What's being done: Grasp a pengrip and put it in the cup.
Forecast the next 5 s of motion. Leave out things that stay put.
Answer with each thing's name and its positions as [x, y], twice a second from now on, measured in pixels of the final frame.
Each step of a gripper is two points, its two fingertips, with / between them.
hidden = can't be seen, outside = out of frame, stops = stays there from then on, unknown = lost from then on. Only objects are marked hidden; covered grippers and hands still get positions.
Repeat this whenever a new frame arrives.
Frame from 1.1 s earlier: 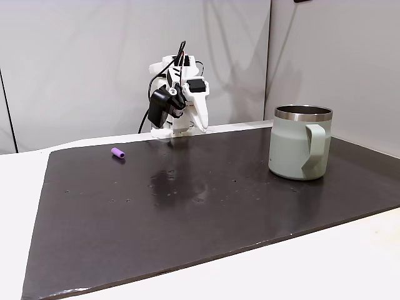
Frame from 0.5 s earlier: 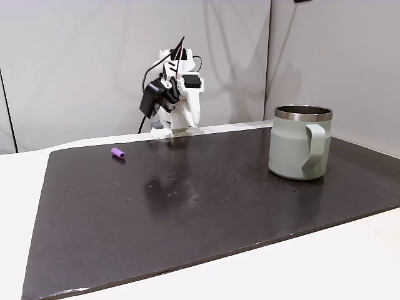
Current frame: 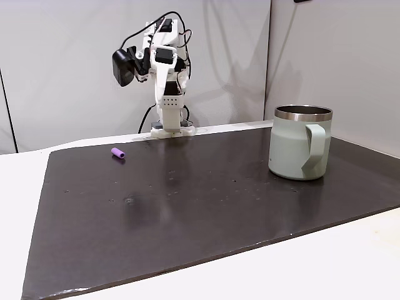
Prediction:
purple pen grip: [118, 152] [118, 152] [118, 152] [118, 152] [118, 152] [118, 152] [119, 152] [117, 143] [121, 121] [160, 107] [222, 102]
white robot gripper: [158, 103]/[159, 104] [136, 85]/[139, 86] [121, 96]/[135, 97] [109, 108]/[130, 108] [109, 128]/[127, 125] [109, 148]/[125, 141] [112, 159]/[123, 151] [113, 147]/[119, 143] [119, 124]/[124, 121] [159, 110]/[160, 106] [225, 105]/[220, 101]

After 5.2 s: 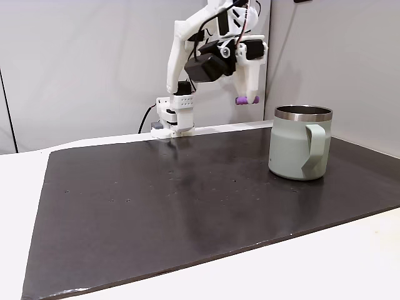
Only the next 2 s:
purple pen grip: [248, 100] [264, 98] [288, 89] [306, 82] [311, 81]
white robot gripper: [251, 103]/[244, 99] [268, 101]/[259, 97] [293, 91]/[283, 89] [313, 77]/[300, 81] [321, 68]/[305, 78]

